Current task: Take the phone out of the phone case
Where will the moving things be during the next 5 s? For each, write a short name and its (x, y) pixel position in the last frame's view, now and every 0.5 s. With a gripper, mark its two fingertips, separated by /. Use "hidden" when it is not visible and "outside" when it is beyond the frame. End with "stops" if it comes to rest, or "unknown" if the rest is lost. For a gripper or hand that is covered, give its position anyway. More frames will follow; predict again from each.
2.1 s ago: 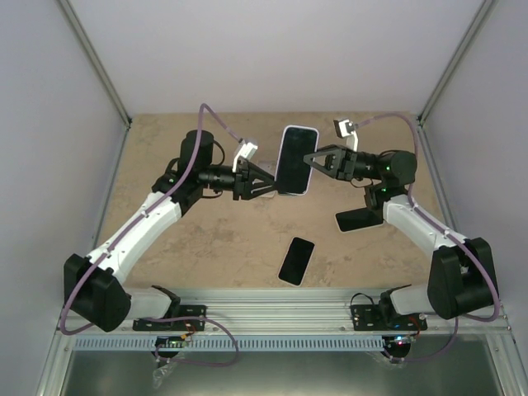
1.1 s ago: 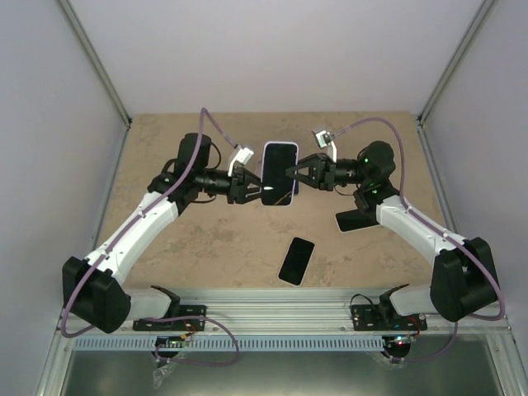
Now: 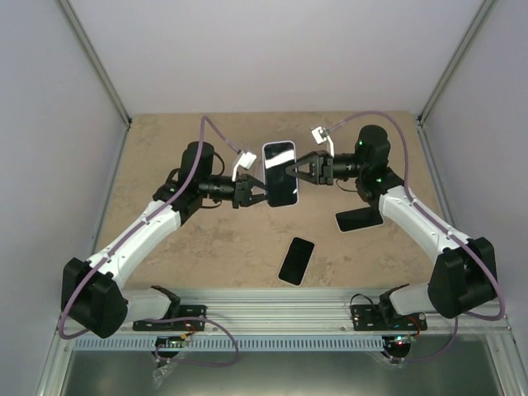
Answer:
lavender phone case: (280, 173) (277, 167) (274, 163) (267, 162) (262, 162) (262, 162) (261, 162) (259, 163) (255, 165) stops
black phone: (280, 173) (277, 167) (274, 163) (267, 162) (262, 162) (262, 162) (261, 162) (259, 163) (256, 165) stops
robot's left gripper: (275, 193)/(276, 194) (274, 187)/(274, 187) (271, 182)/(272, 181) (269, 177)/(270, 175) (265, 178)/(265, 176) (264, 177)/(264, 175) stops
robot's right gripper: (287, 170)/(286, 168) (292, 153)/(298, 141) (283, 165)/(297, 141) (272, 178)/(283, 153) (269, 177)/(276, 160) (263, 184)/(269, 170) (264, 179)/(268, 168) (262, 178)/(265, 169) (261, 177)/(263, 172) stops

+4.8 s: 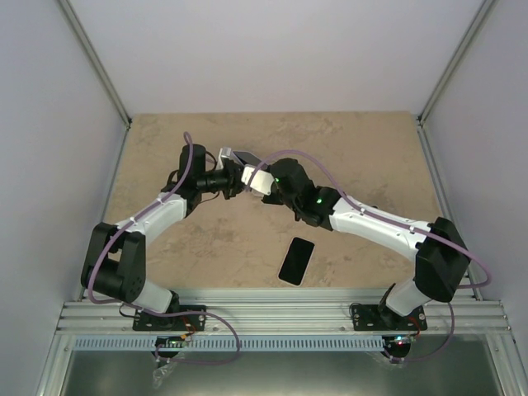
lavender phone case: (253, 166) (253, 165) (253, 164) (255, 163) (257, 162) (259, 163) (258, 163) (252, 158) (244, 153) (237, 166) (237, 171)
black phone: (254, 165) (255, 164) (255, 163) (257, 161) (259, 159) (289, 119) (307, 101) (311, 102) (313, 104) stops
robot's left gripper: (259, 177)/(260, 175) (261, 176)/(261, 174) (261, 176)/(262, 175) (265, 174)/(265, 172) (267, 172)/(268, 171) (262, 176)/(263, 175) (261, 184)/(262, 182) (253, 167)/(255, 167) (236, 168)/(238, 168) (228, 180)/(230, 180) (230, 185)/(231, 185)
robot's right gripper: (262, 173)/(263, 170) (263, 173)/(264, 169) (264, 171)/(265, 169) (270, 167)/(271, 165) (275, 164)/(276, 161) (290, 145)/(291, 143) (324, 116)/(326, 114) (326, 121)/(329, 119) (328, 121)/(330, 119) stops

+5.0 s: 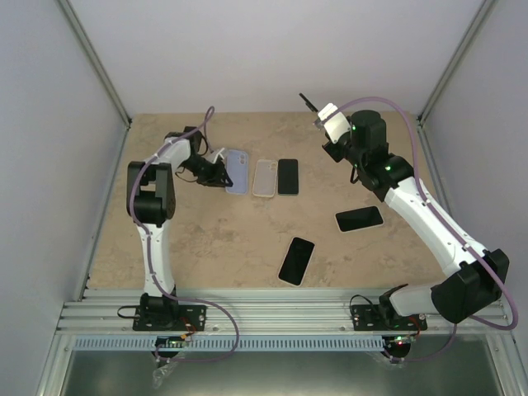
lavender phone case: (237, 172) (244, 175) (244, 176) stops
black phone: (314, 108) (314, 110) (314, 110) (314, 110) (312, 111) (308, 107) (286, 103) (276, 106) (264, 114) (249, 125) (245, 129)
robot's left gripper: (230, 186)/(231, 185) (238, 189)/(239, 189) (239, 190)/(240, 190) (235, 191)/(239, 189) (224, 188)/(240, 185) (207, 151)/(231, 149) (213, 118)/(231, 111) (225, 133)/(235, 118) (230, 134)/(236, 119) (233, 136)/(237, 124) (235, 130)/(236, 128)
robot's right gripper: (329, 125)/(331, 123) (328, 126)/(330, 124) (328, 126)/(330, 124) (327, 126)/(329, 124) (326, 127)/(328, 125) (324, 123)/(326, 121) (303, 118)/(305, 116) (287, 115)/(289, 113) (272, 134)/(273, 132) (259, 146)/(259, 145) (255, 151)/(255, 149)

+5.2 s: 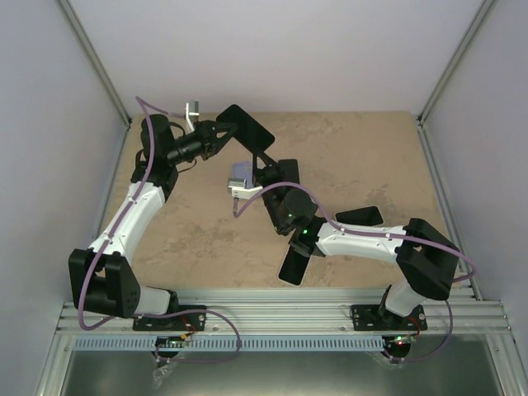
black phone: (245, 129) (246, 128) (243, 134) (245, 142) (255, 156) (263, 167) (265, 167) (278, 161) (302, 154) (313, 163) (316, 171)
robot's left gripper: (235, 130)/(236, 127) (236, 127)/(236, 126) (231, 130)/(231, 129) (235, 137)/(235, 137) (250, 154)/(250, 154) (257, 161)/(257, 162) (259, 162)/(260, 163) (259, 158)/(262, 162) (255, 152)/(264, 161) stops
robot's right gripper: (255, 151)/(255, 149) (255, 153)/(256, 149) (245, 173)/(251, 143) (257, 168)/(271, 132) (277, 165)/(285, 147) (278, 168)/(280, 161) (276, 166)/(277, 163) (278, 166)/(278, 165) (309, 154)/(310, 154) (325, 166)/(326, 166) (322, 171)/(323, 171)

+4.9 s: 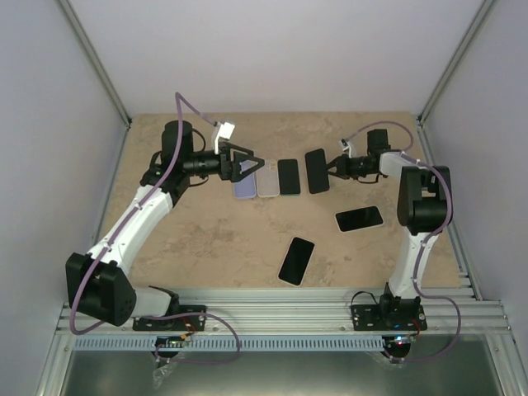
robot's left gripper: (253, 154)/(264, 163) (252, 155)/(264, 164) (252, 155)/(264, 164) (252, 155)/(264, 163) (250, 155)/(263, 163) (248, 156)/(263, 163) (244, 163)/(261, 172) (269, 199)/(282, 226) (304, 248)/(305, 283) (322, 247)/(321, 281) (312, 244)/(311, 276)
robot's right gripper: (323, 170)/(324, 171) (320, 173)/(321, 173) (319, 173)/(322, 176) (318, 172)/(324, 178) (316, 171)/(323, 178) (313, 170)/(324, 178) (321, 154)/(334, 156) (328, 152)/(345, 146) (354, 147)/(373, 144) (369, 147)/(385, 147) (368, 146)/(385, 147)

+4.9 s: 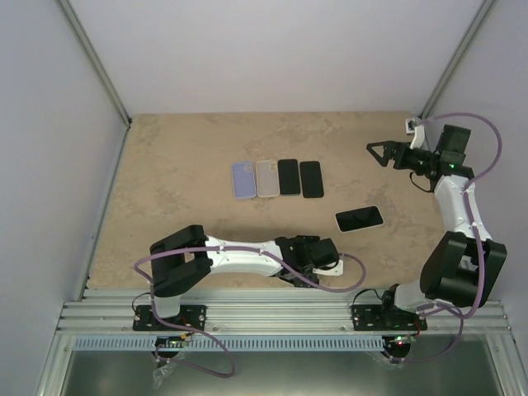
phone in cream case: hidden hidden hidden (290, 254) (290, 254) (294, 256) (294, 256) (289, 249) (276, 224) (266, 187) (263, 173)
robot's left gripper: (313, 244)/(313, 276) (297, 240)/(299, 272) (283, 230)/(293, 259) (285, 236)/(300, 261) (283, 238)/(299, 262) (287, 247)/(301, 272) (288, 242)/(301, 266) (290, 242)/(303, 263) (275, 210)/(292, 229) (257, 171)/(278, 187) (249, 157)/(273, 170)
robot's right gripper: (368, 146)/(385, 147) (368, 146)/(385, 147) (368, 148)/(384, 149) (367, 148)/(384, 150) (367, 149)/(384, 150) (367, 149)/(384, 150) (368, 149)/(384, 150) (380, 134)/(399, 134) (374, 124)/(394, 124) (322, 123)/(335, 122) (291, 143)/(300, 139)

